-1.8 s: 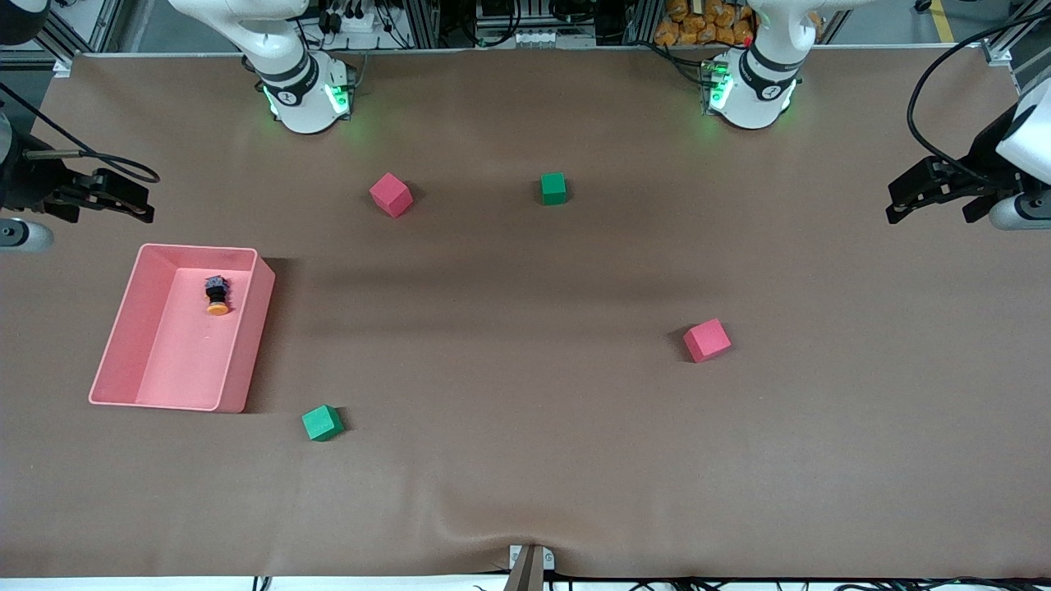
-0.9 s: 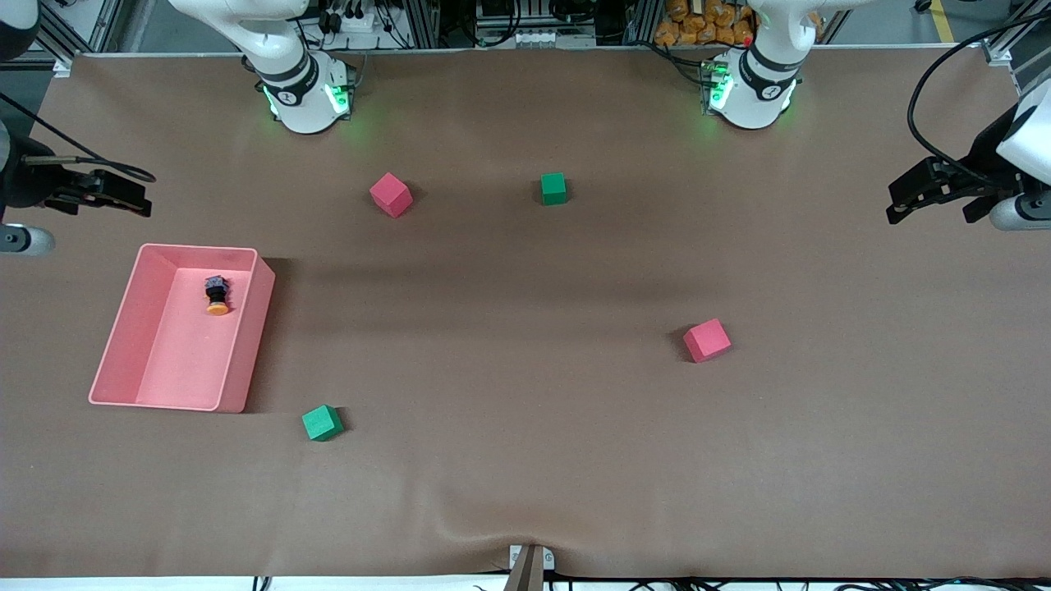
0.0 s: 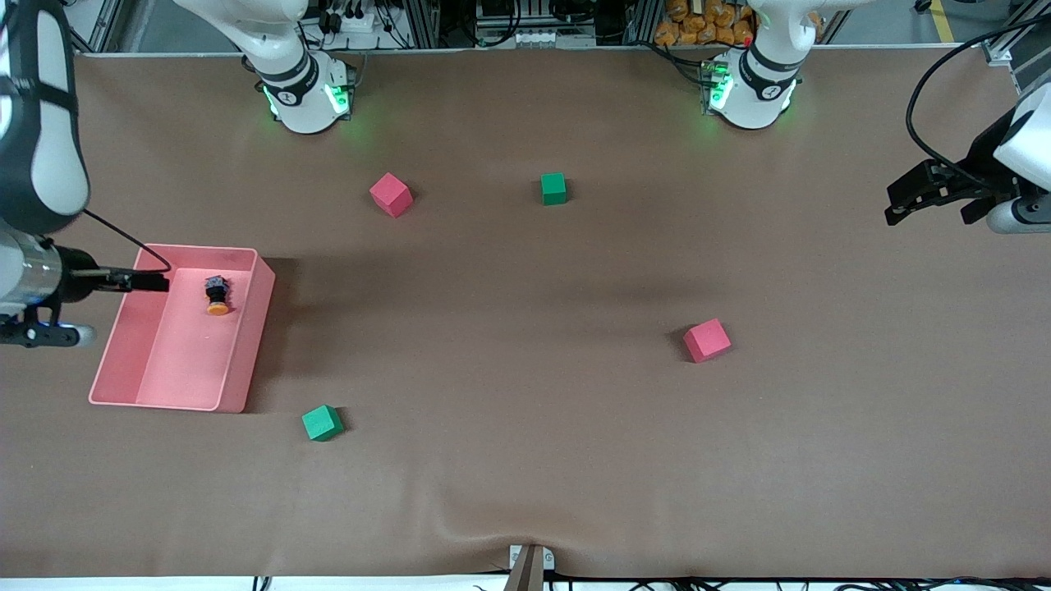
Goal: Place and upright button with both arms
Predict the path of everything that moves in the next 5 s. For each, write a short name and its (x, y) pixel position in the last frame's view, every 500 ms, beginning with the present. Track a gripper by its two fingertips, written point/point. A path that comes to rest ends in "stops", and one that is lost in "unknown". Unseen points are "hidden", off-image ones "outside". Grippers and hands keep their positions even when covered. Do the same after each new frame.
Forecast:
black button with orange cap: (217, 294) (217, 294) (217, 294) (217, 294) (217, 294) (214, 295) (211, 295) (199, 304) (200, 312) (286, 297) (415, 270)
robot's right gripper: (113, 283)/(165, 285) (151, 306)/(197, 306) (172, 300)/(214, 297) (177, 303)/(218, 298) (183, 300)/(223, 294) (186, 301)/(225, 293) (201, 300)/(218, 297) (185, 317)/(203, 311) (183, 320)/(201, 312) (279, 318)/(295, 304) (400, 286)/(418, 275)

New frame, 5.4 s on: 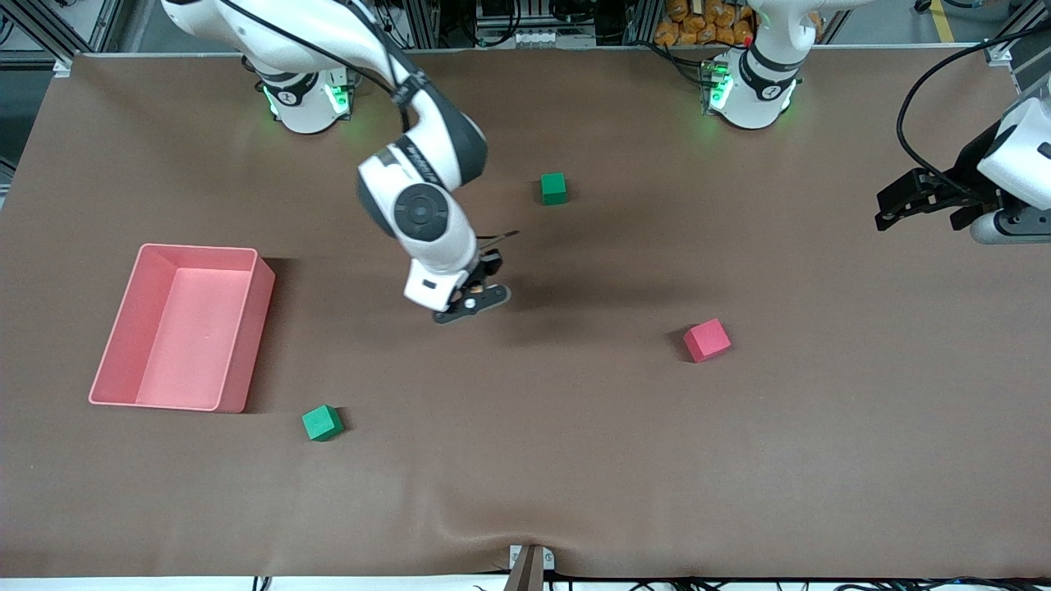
black button with orange cap: (484, 273) (526, 290) (562, 288) (559, 292) (558, 292) (558, 292) (558, 292) (558, 292) (558, 292) hidden hidden
robot's left gripper: (881, 226)/(950, 224) (880, 226)/(949, 224) (878, 226)/(947, 225) (875, 227)/(944, 226) (845, 231)/(913, 234) (778, 254)/(839, 259) (688, 269)/(747, 275) (639, 280)/(695, 280) (588, 297)/(640, 296) (558, 294)/(607, 292) (547, 288)/(596, 286)
robot's right gripper: (463, 287)/(482, 280) (505, 301)/(523, 299) (547, 296)/(564, 294) (527, 310)/(568, 306) (455, 378)/(498, 385) (336, 445)/(381, 457) (201, 459)/(255, 467) (153, 399)/(207, 408) (125, 280)/(185, 289) (88, 201)/(158, 196) (53, 154)/(128, 145)

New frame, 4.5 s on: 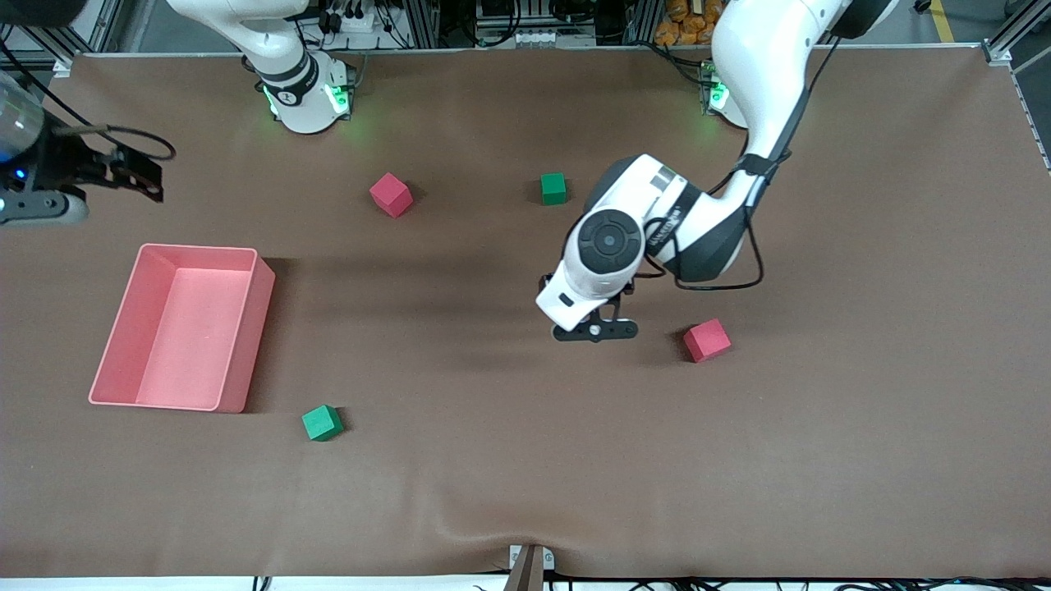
robot's left gripper: (557, 294)/(606, 292) (547, 288)/(596, 286) (538, 292)/(585, 287) (531, 296)/(576, 290) (535, 288)/(578, 280) (532, 285)/(573, 276) (534, 286)/(571, 278) (536, 288)/(571, 281) (546, 290)/(567, 286) (542, 294)/(561, 290) (551, 302)/(572, 297)
robot's right gripper: (86, 199)/(157, 195) (52, 154)/(128, 145) (46, 170)/(111, 166) (79, 164)/(143, 166) (63, 162)/(129, 167) (81, 180)/(146, 183) (75, 190)/(141, 194) (58, 187)/(126, 192) (46, 192)/(115, 198) stops

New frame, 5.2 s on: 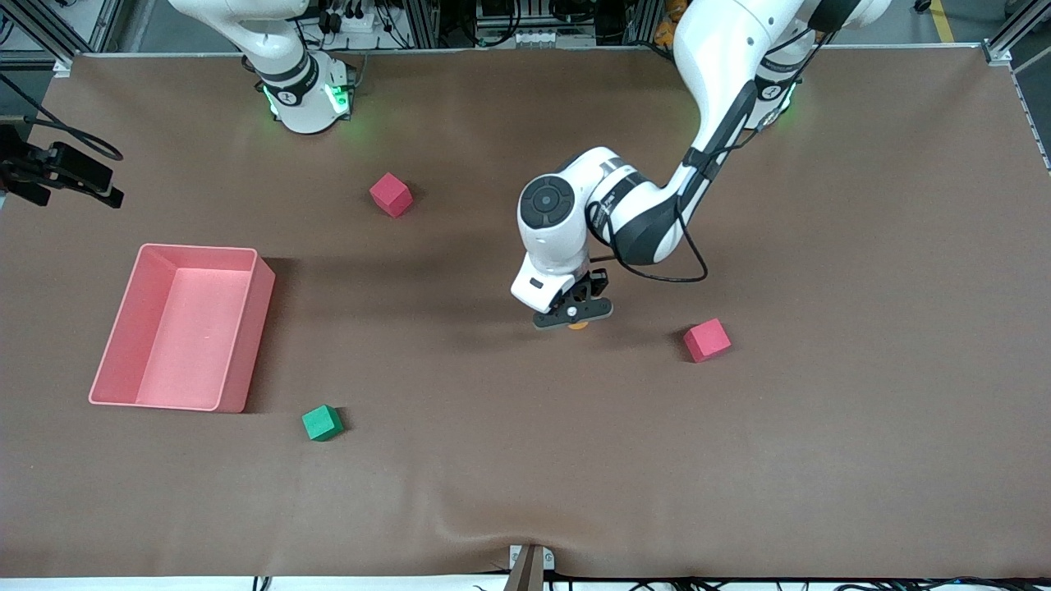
black button with orange cap: (576, 309) (565, 304) (533, 275) (523, 264) (529, 269) stops
robot's left gripper: (561, 306)/(582, 302) (555, 306)/(575, 297) (519, 280)/(538, 270) (512, 272)/(529, 263) (519, 278)/(536, 269) (524, 275)/(540, 266) (515, 276)/(543, 261) (504, 266)/(541, 246) (497, 239)/(536, 215) (528, 234)/(574, 209) (611, 250)/(667, 229)
robot's right gripper: (50, 200)/(117, 201) (50, 202)/(117, 201) (49, 199)/(116, 197) (47, 189)/(114, 189) (44, 189)/(110, 189) (43, 191)/(109, 192) (42, 193)/(109, 193) (42, 193)/(110, 192) (43, 196)/(111, 190) (44, 196)/(112, 190) (46, 185)/(114, 179)

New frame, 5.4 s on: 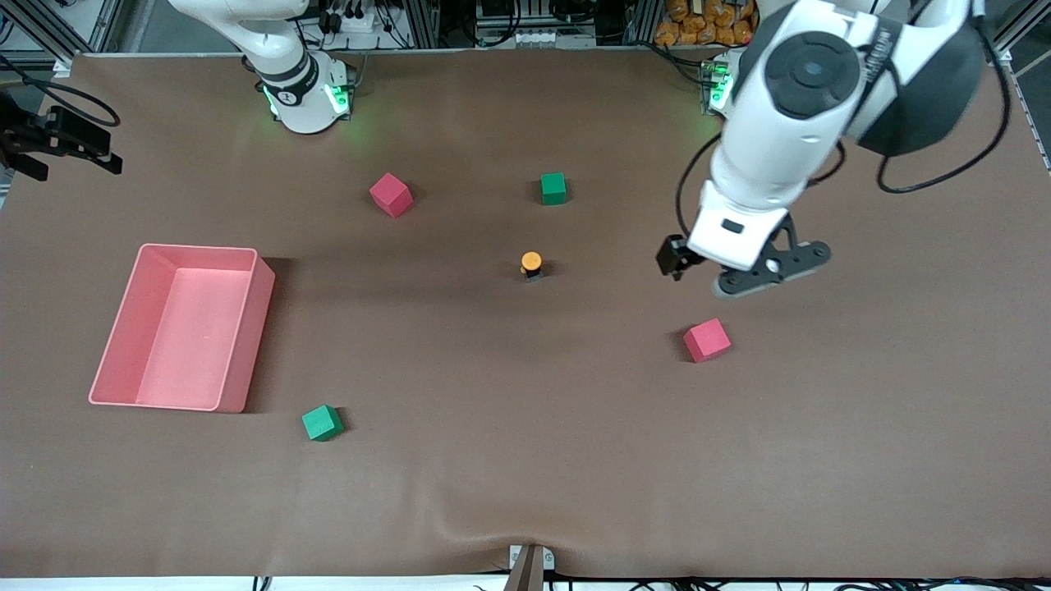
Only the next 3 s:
robot's left gripper: (677, 276)/(735, 256) (731, 292)/(793, 280) (770, 297)/(832, 286) (812, 253)/(877, 243) (848, 233)/(914, 226) (856, 205)/(923, 198) (882, 219)/(951, 213)
robot's right gripper: (50, 174)/(118, 167) (44, 178)/(112, 172) (42, 196)/(109, 191) (34, 212)/(101, 208) stops

